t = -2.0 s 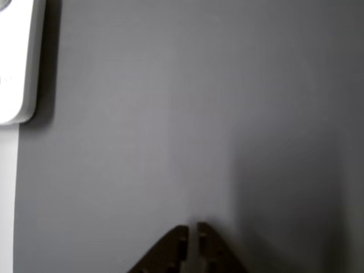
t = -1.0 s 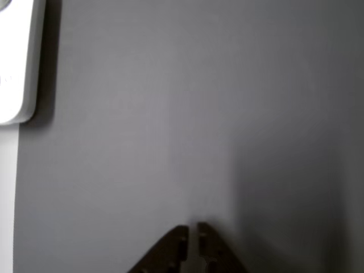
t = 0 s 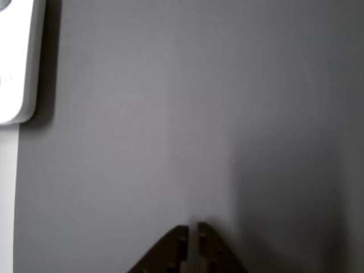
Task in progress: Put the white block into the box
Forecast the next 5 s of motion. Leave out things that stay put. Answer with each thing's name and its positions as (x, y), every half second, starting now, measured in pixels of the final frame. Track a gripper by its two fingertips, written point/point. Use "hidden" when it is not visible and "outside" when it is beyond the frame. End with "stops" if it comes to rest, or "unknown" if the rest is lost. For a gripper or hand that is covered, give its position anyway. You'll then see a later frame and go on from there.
white block: hidden hidden hidden hidden hidden (173, 56) (176, 114) (179, 173) (181, 182) (184, 191) (186, 200)

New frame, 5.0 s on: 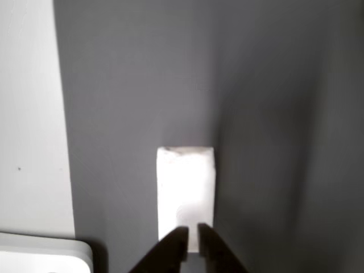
white block: (186, 200) (181, 199) (170, 196) (152, 194) (148, 194) (148, 194) (150, 200) (152, 210) (152, 211) (151, 218) (151, 218)
black gripper: (184, 227)/(201, 225) (155, 224)/(201, 223) (119, 222)/(201, 223) (97, 223)/(201, 223) (81, 225)/(201, 222) (66, 228)/(201, 222) (61, 229)/(201, 222) (65, 228)/(201, 222) (73, 227)/(201, 222) (80, 225)/(201, 222) (93, 223)/(201, 222)

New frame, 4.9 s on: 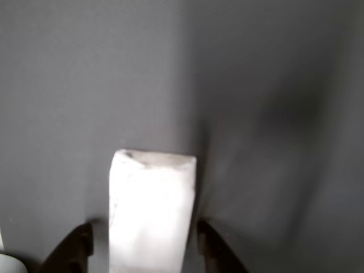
white block: (151, 218) (154, 219) (166, 217) stops
black gripper: (89, 224)/(201, 222) (109, 220)/(201, 222) (129, 221)/(204, 222) stops

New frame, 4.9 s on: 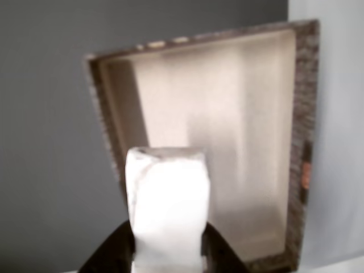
white block: (168, 216) (168, 216) (168, 216) (166, 213) (160, 204) (139, 185) (147, 163) (181, 164) (250, 191) hidden hidden
black gripper: (131, 221)/(205, 223) (131, 221)/(205, 223) (131, 221)/(205, 223) (123, 221)/(204, 223) (85, 225)/(201, 222) (56, 231)/(201, 223) (57, 231)/(201, 223) (77, 226)/(201, 223) (156, 222)/(201, 223) (173, 225)/(201, 224) (186, 227)/(201, 224)

